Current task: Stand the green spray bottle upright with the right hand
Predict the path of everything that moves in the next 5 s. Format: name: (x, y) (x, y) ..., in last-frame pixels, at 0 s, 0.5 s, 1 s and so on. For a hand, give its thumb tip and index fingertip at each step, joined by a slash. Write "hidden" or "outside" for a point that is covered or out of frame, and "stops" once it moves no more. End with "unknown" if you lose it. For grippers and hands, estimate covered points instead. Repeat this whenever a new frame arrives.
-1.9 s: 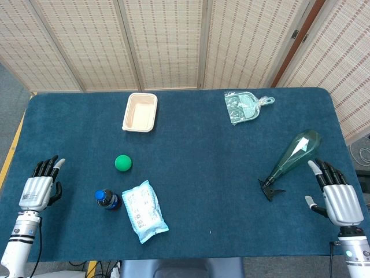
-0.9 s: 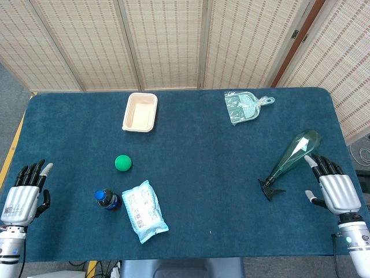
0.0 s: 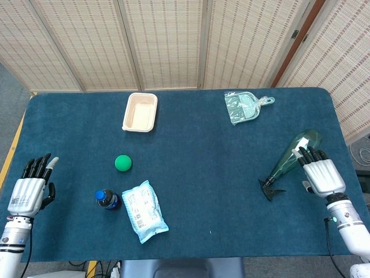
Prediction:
green spray bottle: (294, 159) (294, 159) (294, 159) (294, 159) (294, 159) (294, 159) (294, 158) (295, 158) (307, 175) (304, 178) (306, 179)
left robot hand: (51, 183)/(57, 158) (51, 182)/(57, 157) (51, 180)/(56, 156) (47, 181)/(52, 157) (45, 182)/(49, 158) (45, 182)/(49, 158) (44, 182)/(48, 158) (42, 182)/(45, 158) stops
right robot hand: (304, 182)/(293, 150) (301, 183)/(288, 152) (303, 185)/(290, 156) (298, 182)/(284, 153) (292, 179)/(277, 151) (291, 180)/(276, 153) (289, 180)/(274, 154) (287, 179)/(272, 153) (285, 183)/(269, 158) (283, 181)/(268, 156) (286, 181)/(274, 161)

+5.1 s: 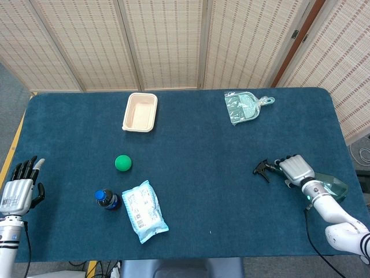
green spray bottle: (306, 180) (312, 180) (310, 177) (303, 172) (301, 170) (295, 171) (291, 170) (285, 168) (282, 172) (280, 175) (275, 177)
left robot hand: (40, 184)/(44, 159) (42, 184)/(46, 160) (43, 184)/(46, 160) (44, 184)/(48, 160) (49, 182)/(54, 158) (51, 185)/(57, 161) (50, 186)/(56, 162) stops
right robot hand: (286, 181)/(276, 162) (287, 182)/(278, 165) (285, 178)/(278, 160) (281, 172)/(277, 154) (286, 171)/(283, 153) (286, 173)/(284, 155) (286, 171)/(288, 151) (289, 171)/(291, 151) (289, 175)/(293, 156) (288, 178)/(292, 159) (284, 179)/(287, 160)

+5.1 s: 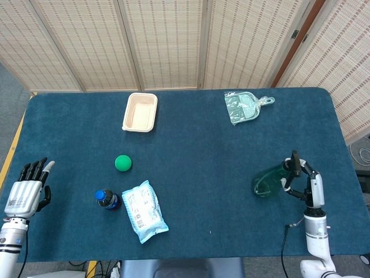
right robot hand: (283, 180)/(286, 160) (279, 185)/(281, 167) (280, 190)/(282, 171) (282, 189)/(285, 170) (283, 190)/(286, 172) (284, 191)/(288, 173) (285, 191)/(289, 171) (286, 189)/(290, 169) (286, 191)/(293, 167) (289, 192)/(297, 169) (294, 196)/(304, 171)

